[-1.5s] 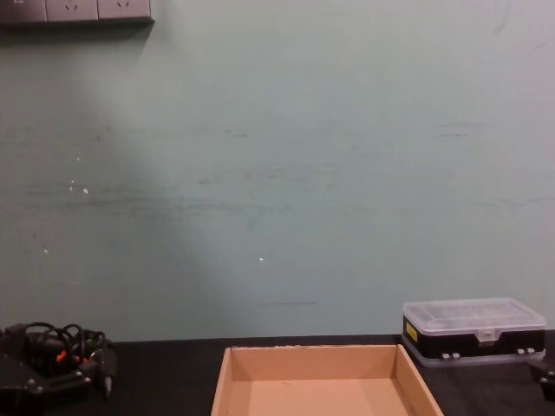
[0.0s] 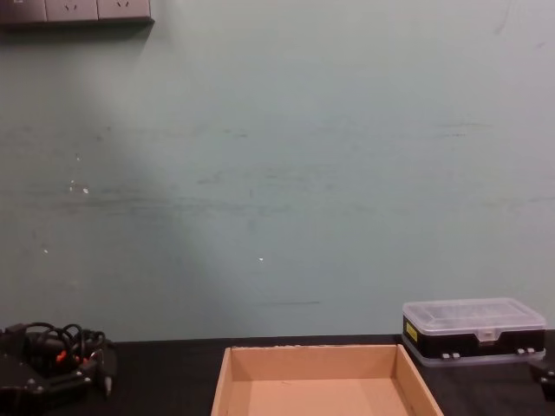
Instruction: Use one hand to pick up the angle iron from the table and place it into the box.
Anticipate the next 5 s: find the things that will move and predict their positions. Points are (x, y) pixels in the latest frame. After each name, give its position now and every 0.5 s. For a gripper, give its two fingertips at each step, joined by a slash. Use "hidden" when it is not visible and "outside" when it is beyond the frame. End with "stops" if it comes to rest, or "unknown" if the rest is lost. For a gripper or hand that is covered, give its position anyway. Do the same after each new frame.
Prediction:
robot's right gripper: (537, 371)/outside (500, 300)/outside (445, 237)/(488, 206) (403, 306)/(423, 266) outside/(411, 363) outside outside outside outside outside outside

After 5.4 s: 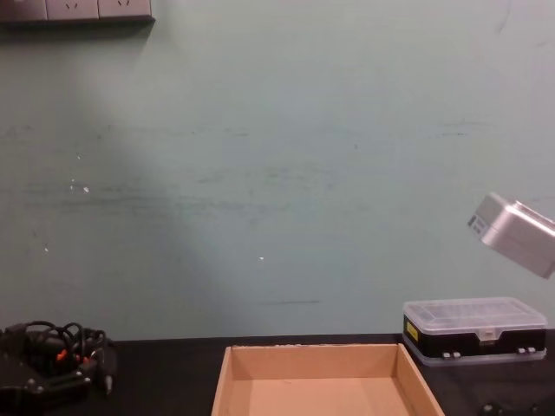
silver angle bracket: hidden hidden (355, 330) (353, 336) (358, 353) (359, 365) (356, 370) (348, 388) (348, 393) stops
robot's right gripper: outside outside (361, 327)/(362, 324) (358, 316)/(360, 313) (356, 341)/(358, 338) (356, 351)/(359, 349) (349, 355)/(352, 352) (343, 374)/(355, 362) (330, 367)/(360, 339) (323, 314)/(361, 281) (314, 364)/(335, 315)

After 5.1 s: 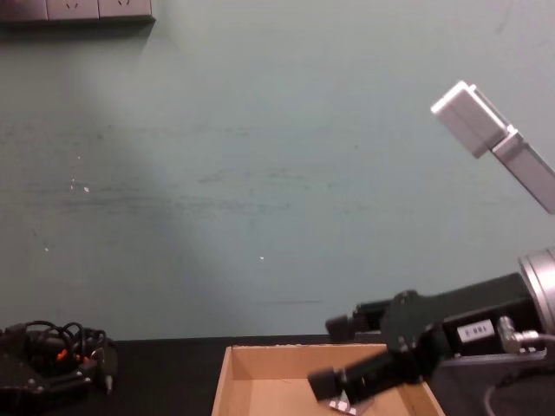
robot's right gripper: (316, 391)/(330, 336) outside/(318, 373) outside outside outside outside outside outside outside outside (254, 401)/(255, 394)

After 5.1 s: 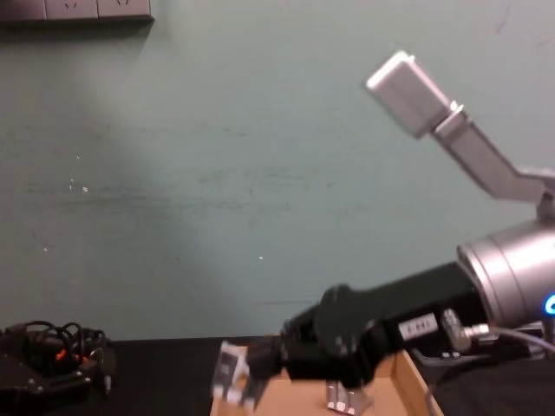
silver angle bracket: (240, 377) (282, 302) (284, 328) (292, 348) (301, 373) (304, 392) (309, 413) stops
robot's right gripper: (253, 368)/(255, 361) (287, 294)/(290, 290) (288, 319)/(291, 314) (293, 339)/(296, 334) (303, 368)/(307, 363) (304, 385)/(308, 379) (288, 396)/(306, 367) (289, 355)/(320, 310) (306, 336)/(325, 285) outside/(318, 354) outside

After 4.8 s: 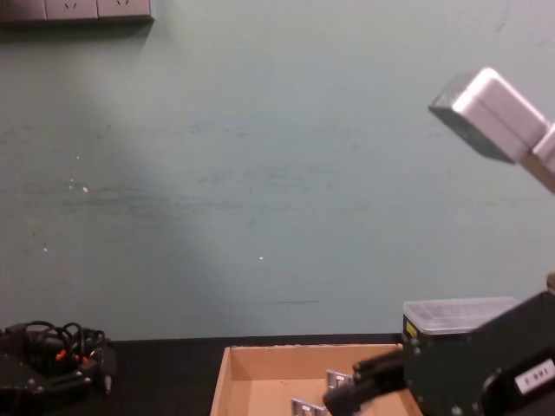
robot's right gripper: outside/(330, 407) outside outside outside outside outside outside outside outside outside (336, 343)/(337, 338)

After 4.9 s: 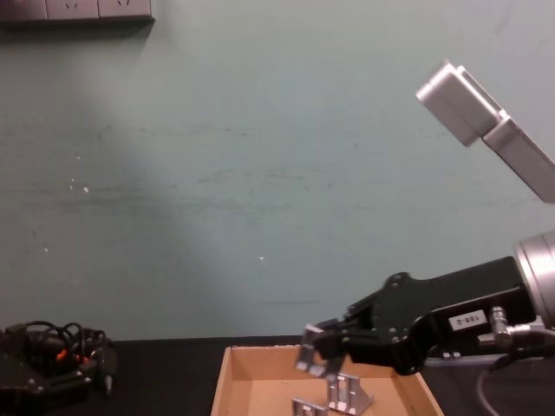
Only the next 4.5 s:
silver angle bracket: (321, 354) (386, 375) (406, 407) hidden hidden hidden hidden hidden hidden hidden
robot's right gripper: (320, 346)/(321, 341) (383, 368)/(385, 363) (404, 403)/(406, 398) (391, 406)/(395, 394) outside/(386, 375) (350, 365)/(378, 312) (383, 285)/(425, 245) (451, 313)/(500, 274) (468, 346)/(517, 306) (467, 344)/(516, 304)

